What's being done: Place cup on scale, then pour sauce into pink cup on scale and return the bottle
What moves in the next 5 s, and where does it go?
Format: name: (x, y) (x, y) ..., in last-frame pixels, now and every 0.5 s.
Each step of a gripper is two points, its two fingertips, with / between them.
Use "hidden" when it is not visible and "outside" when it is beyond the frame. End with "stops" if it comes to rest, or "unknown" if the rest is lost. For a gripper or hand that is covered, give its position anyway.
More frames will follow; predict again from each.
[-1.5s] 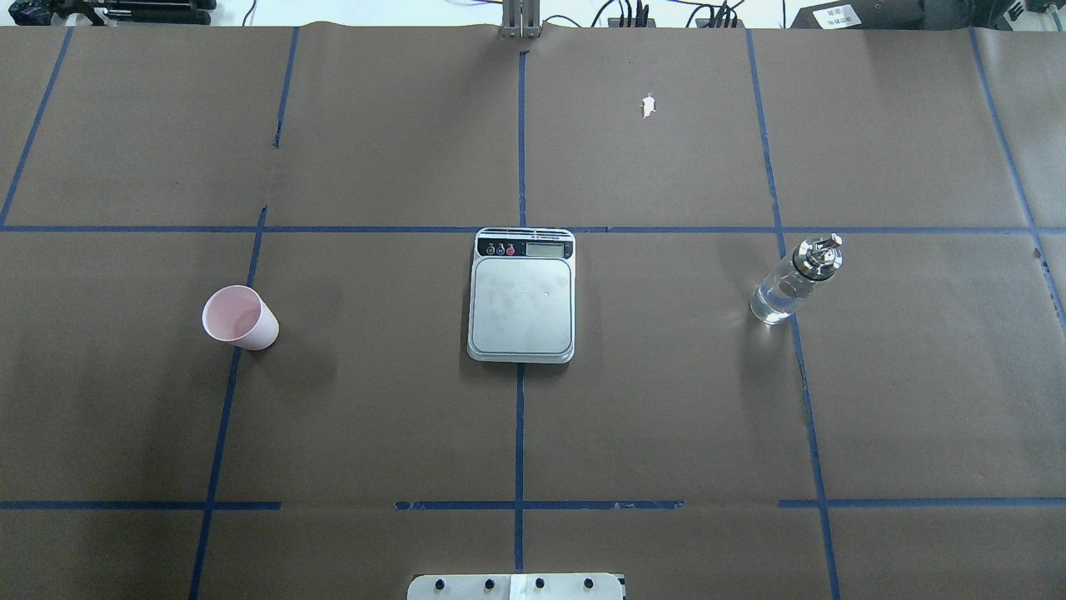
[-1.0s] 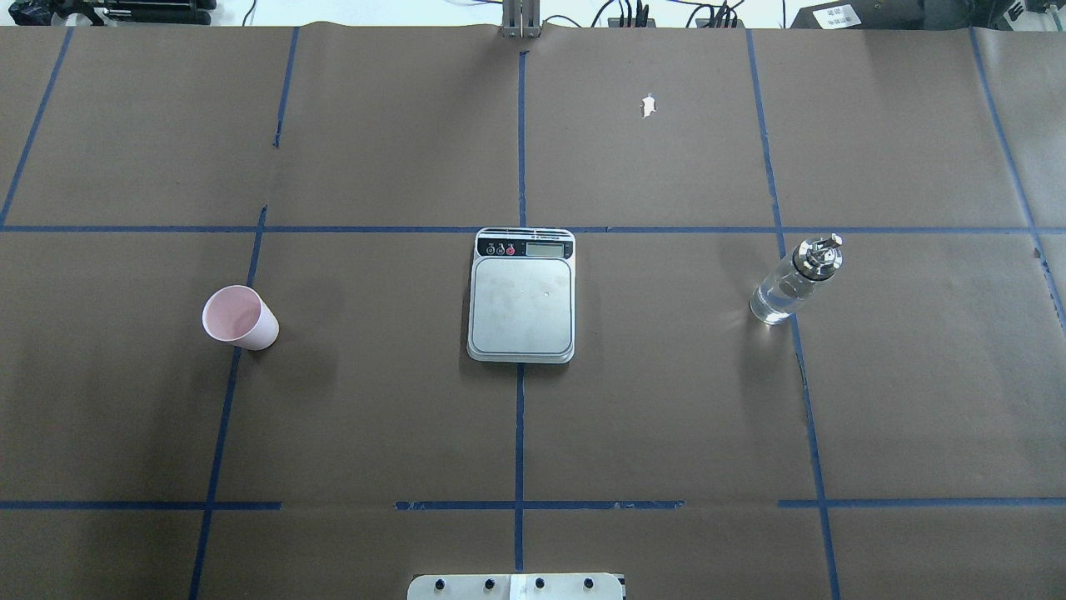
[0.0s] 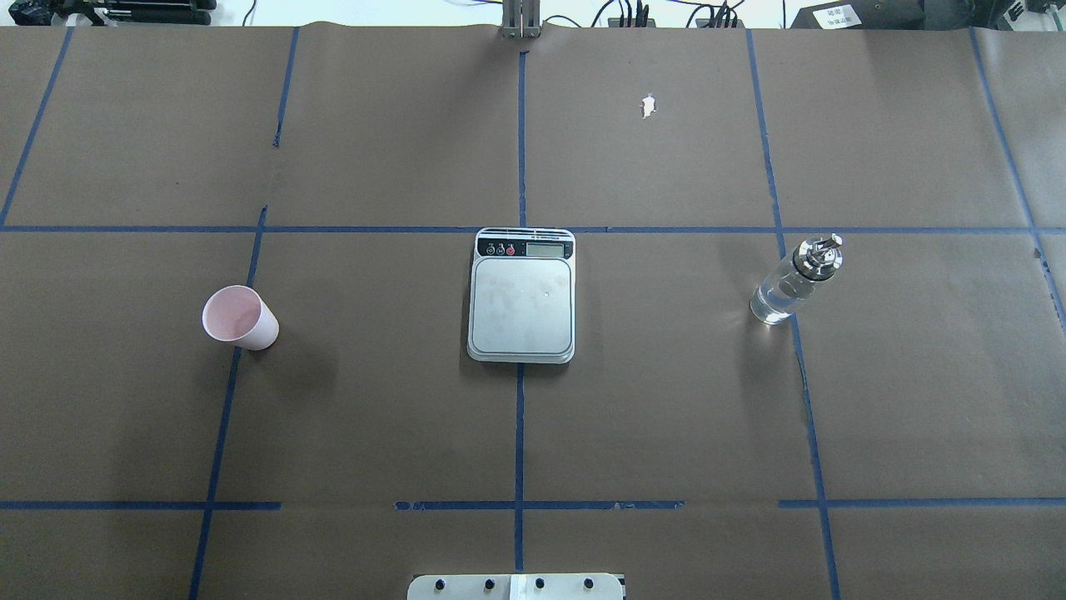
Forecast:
pink cup: (240, 318) (240, 318) (240, 318) (240, 318) (240, 318) (240, 318) (240, 318) (242, 318) (250, 313) (286, 295) (387, 256)
robot's left gripper: outside (57, 183)/(119, 196) (96, 218)/(166, 215) (131, 263)/(199, 251) (152, 297)/(217, 284) (168, 317)/(232, 305) (176, 323)/(235, 312) (202, 321)/(223, 318) (218, 321)/(220, 320) (247, 296)/(249, 295) (343, 256)/(345, 255)

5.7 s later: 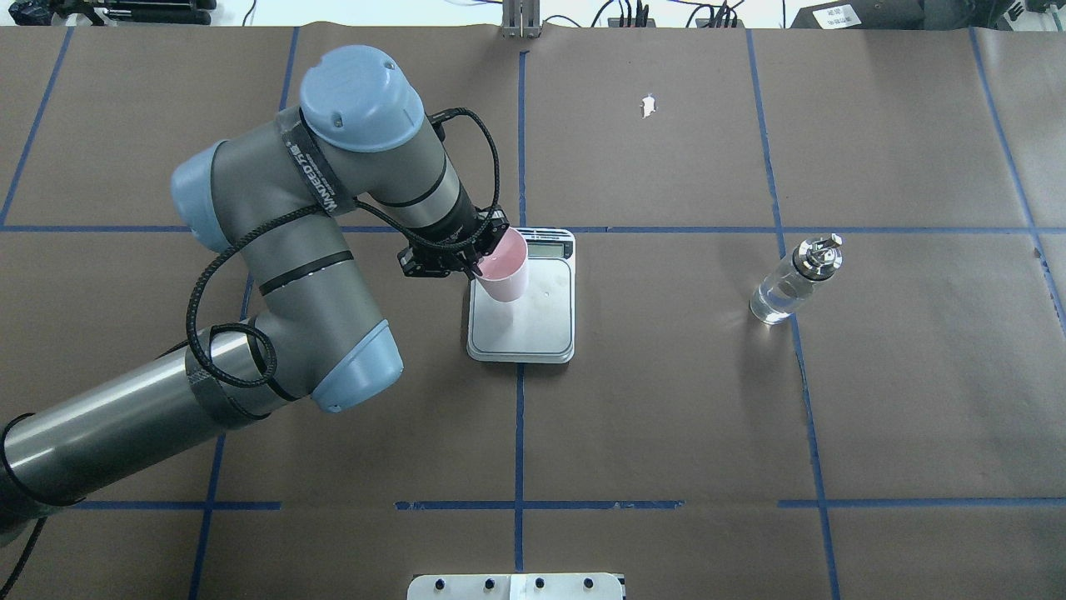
pink cup: (500, 265) (526, 280) stops
robot's left gripper: (472, 272)/(474, 271) (500, 288)/(502, 287) (499, 288)/(501, 287) (495, 288)/(499, 286) (467, 294)/(519, 271) (451, 277)/(517, 249) (412, 242)/(483, 216) (324, 205)/(399, 191) (213, 181)/(289, 187) (161, 170)/(236, 183) (153, 166)/(229, 178)
robot's right gripper: outside outside outside outside outside (1057, 209)/outside (943, 268)/(1021, 283) (859, 317)/(933, 329) (807, 332)/(878, 335) (791, 316)/(859, 316) (793, 308)/(860, 306)

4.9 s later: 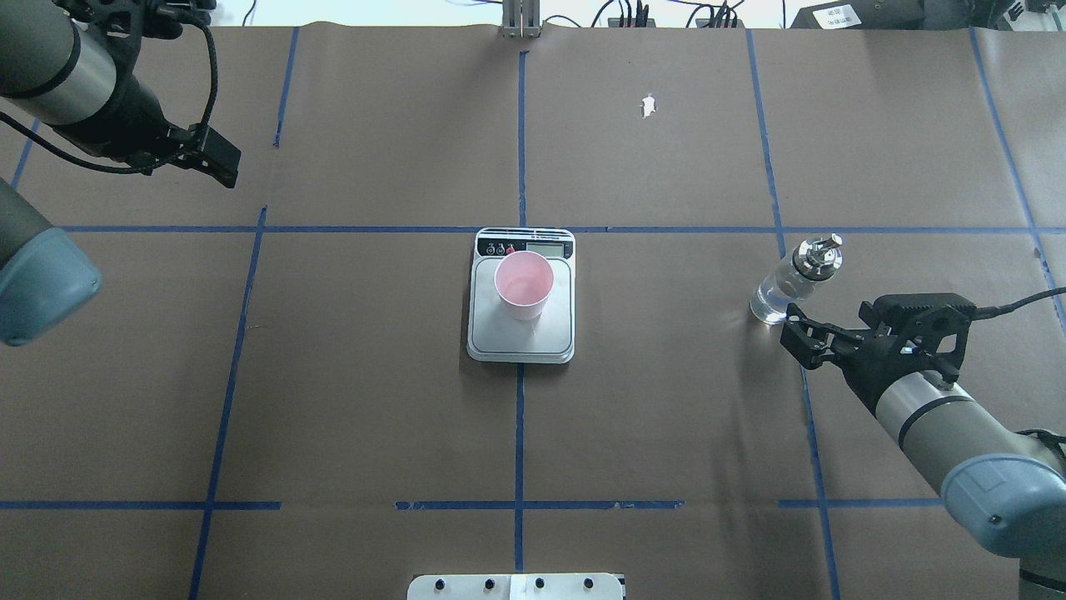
robot's right gripper: (791, 309)/(859, 307) (795, 307)/(862, 304) (784, 316)/(850, 312) (774, 317)/(839, 312) (770, 314)/(835, 309) (773, 304)/(839, 299) (770, 293)/(836, 288) (756, 280)/(820, 275) (756, 276)/(820, 272) stops

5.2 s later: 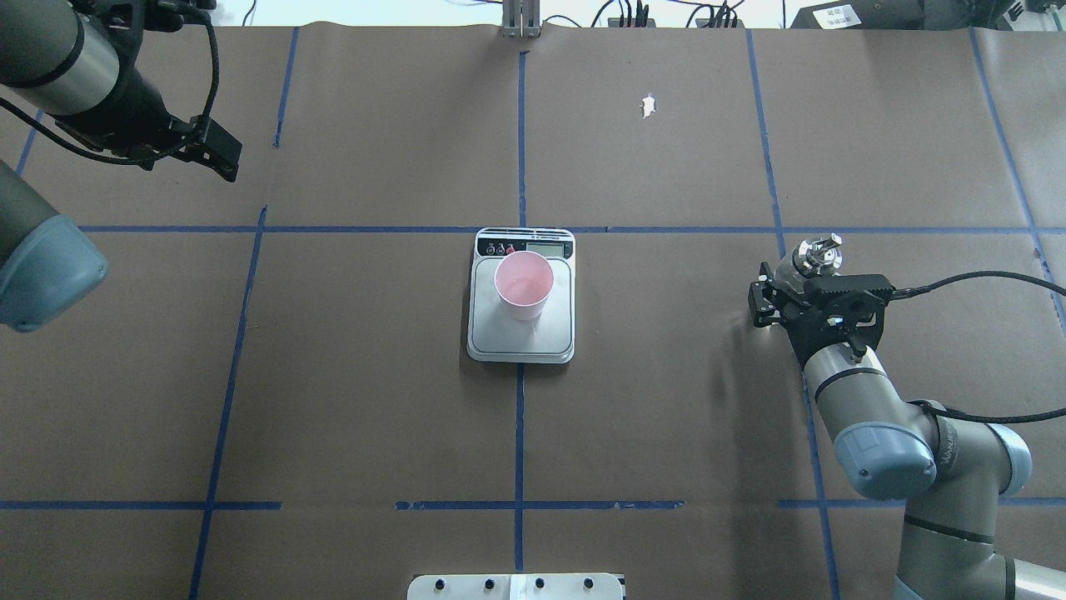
clear glass bottle with metal spout: (793, 282) (789, 261) (774, 240) (750, 225) (709, 226) (695, 232) (681, 238) (667, 242) (654, 242) (646, 240) (643, 238)
robot's left gripper: (155, 162)/(231, 174) (155, 162)/(231, 174) (125, 135)/(202, 151) (55, 113)/(129, 143) (2, 122)/(71, 160) outside outside stops
robot's right gripper: (764, 267)/(817, 264) (763, 244)/(809, 239) (752, 228)/(800, 216) (730, 208)/(780, 194) (690, 212)/(740, 195) (659, 225)/(706, 204) (653, 230)/(696, 207) (643, 234)/(680, 209) (627, 234)/(661, 210) (626, 235)/(658, 211) (624, 232)/(652, 207)

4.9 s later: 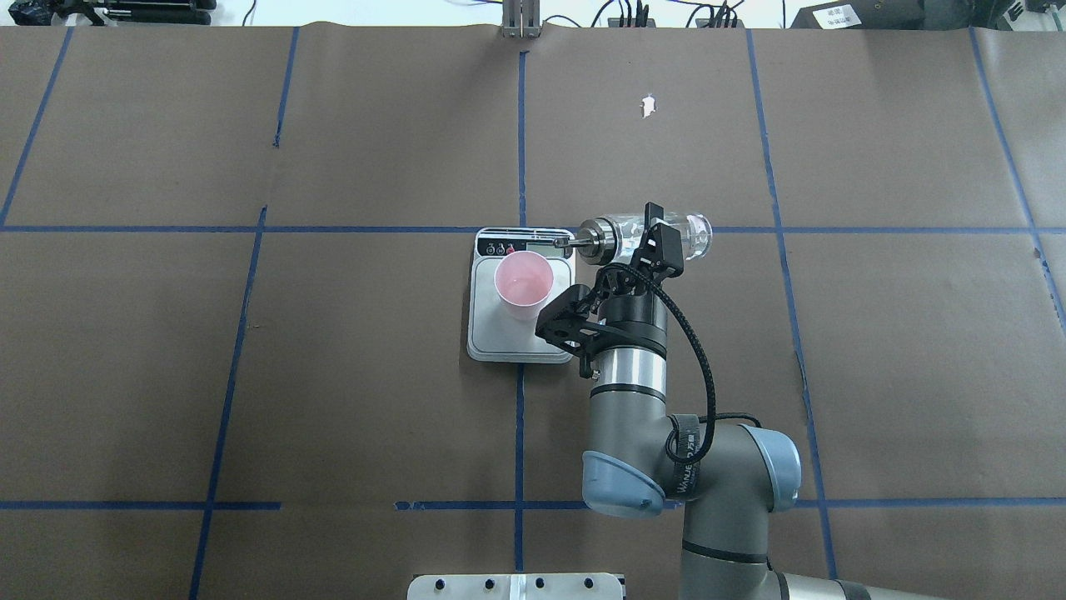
clear glass bottle with metal spout: (643, 238) (647, 232) (653, 221) (652, 216) stops
robot's right gripper: (624, 232)/(653, 207) (632, 227)/(655, 201) (637, 217)/(654, 192) (635, 213)/(647, 188) stops

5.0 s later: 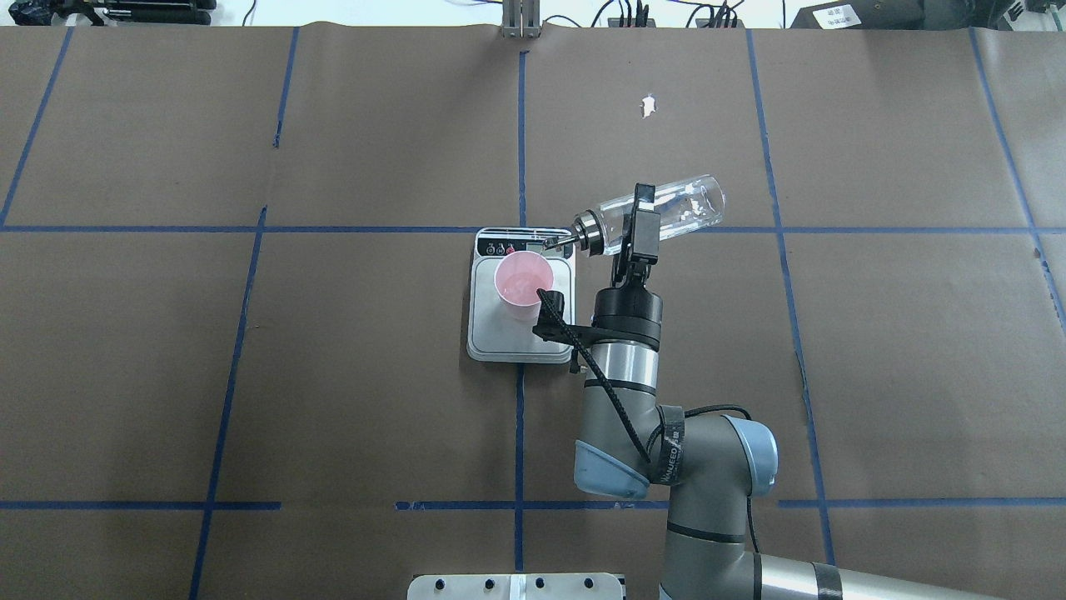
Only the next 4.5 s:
clear glass bottle with metal spout: (650, 213) (642, 222) (634, 228) (631, 227) (650, 215) (685, 200) (749, 187) (802, 205) (829, 231) (824, 258)
robot's right gripper: (634, 209)/(645, 186) (623, 217)/(642, 193) (614, 221)/(644, 198) (608, 218)/(646, 197) (616, 206)/(660, 187) (656, 187)/(706, 175) (723, 169)/(772, 169) (777, 185)/(825, 190) (814, 213)/(862, 221) (802, 240)/(850, 247)

